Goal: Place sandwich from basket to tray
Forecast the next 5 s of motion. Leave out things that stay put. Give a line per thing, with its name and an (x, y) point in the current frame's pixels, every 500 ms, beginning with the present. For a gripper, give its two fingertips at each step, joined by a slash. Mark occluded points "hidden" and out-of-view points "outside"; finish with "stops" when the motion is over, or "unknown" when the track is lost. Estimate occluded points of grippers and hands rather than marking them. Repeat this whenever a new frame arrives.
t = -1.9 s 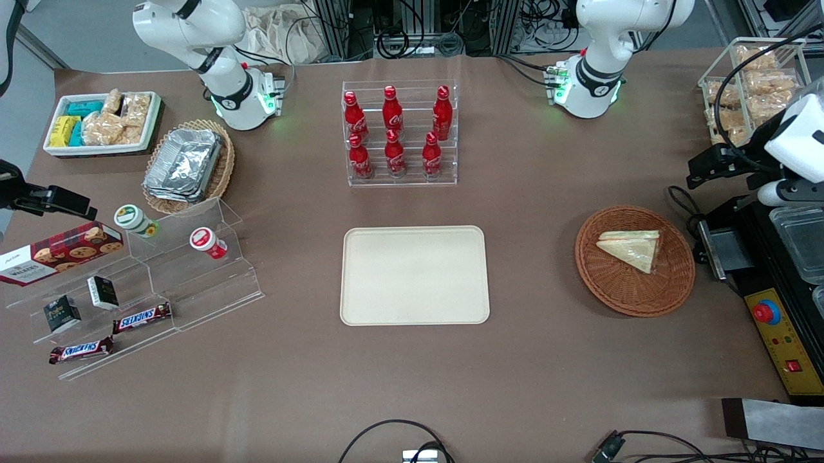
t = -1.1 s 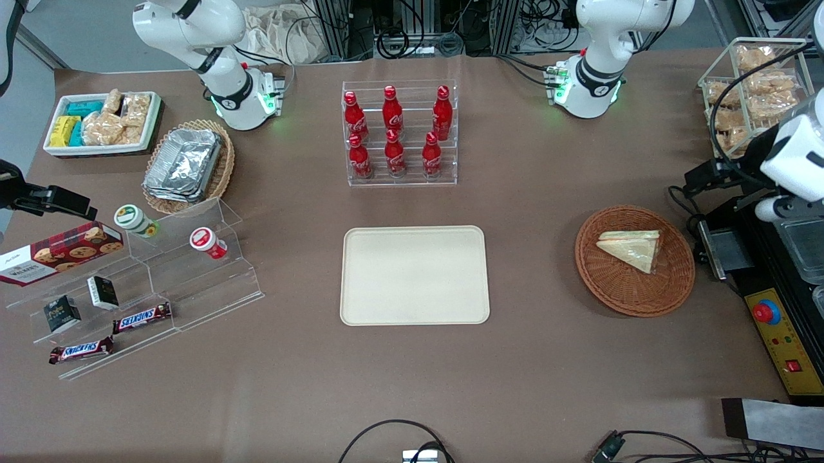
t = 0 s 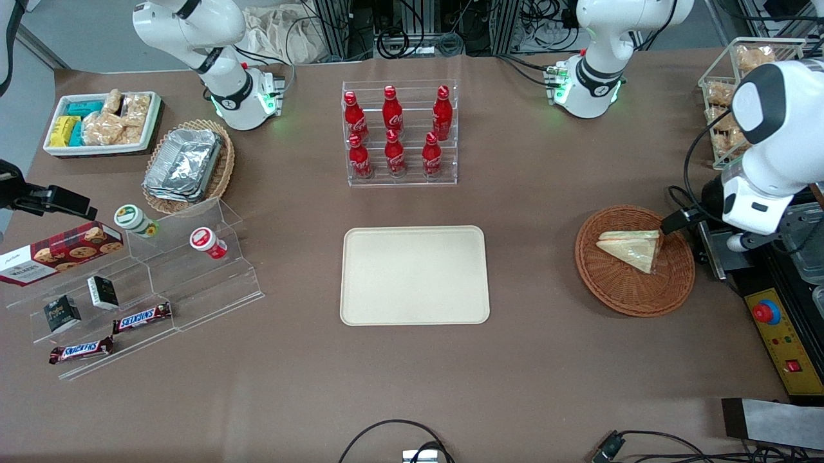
gripper: (665, 230)/(701, 215) (667, 225)/(697, 206) (658, 230)/(682, 208) (653, 234)/(675, 212) (651, 246)/(669, 221) (647, 253)/(662, 228) (643, 258)/(655, 232) (640, 254)/(646, 241) (641, 252)/(645, 247) (647, 246)/(652, 241) (644, 242)/(651, 238)

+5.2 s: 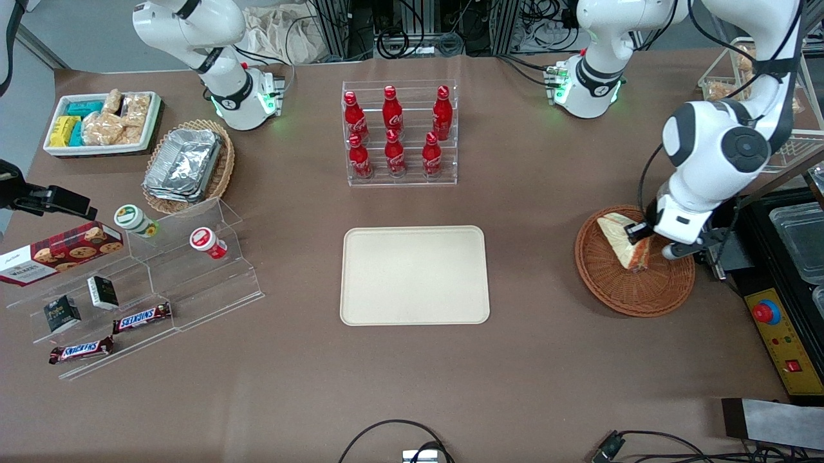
triangular wrapped sandwich: (626, 240) (598, 238) (573, 238) (543, 245) (512, 255) (492, 261) hidden hidden hidden hidden hidden
gripper: (631, 241)/(639, 238) (601, 239)/(610, 238) (577, 237)/(587, 236) (543, 245)/(553, 244) (510, 254)/(520, 253) (482, 262)/(491, 262) (463, 265)/(473, 265) (455, 264)/(464, 264) (451, 265)/(460, 266) (444, 266)/(458, 266) (437, 266)/(468, 267)

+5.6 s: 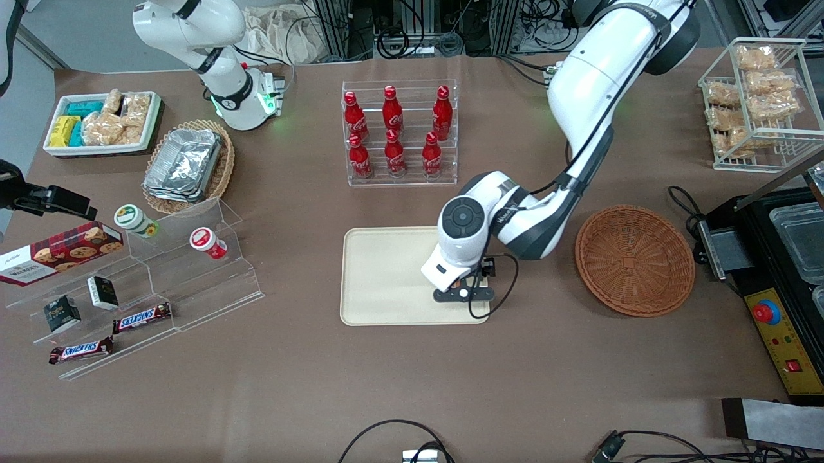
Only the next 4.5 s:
gripper: (444, 279)/(480, 277) (468, 285)/(507, 280) (501, 291)/(541, 282) (558, 291)/(602, 279) (604, 288)/(651, 277) (664, 272)/(716, 263) (700, 251)/(754, 243) (713, 213)/(771, 204) (694, 189)/(749, 183) (677, 181)/(729, 175)

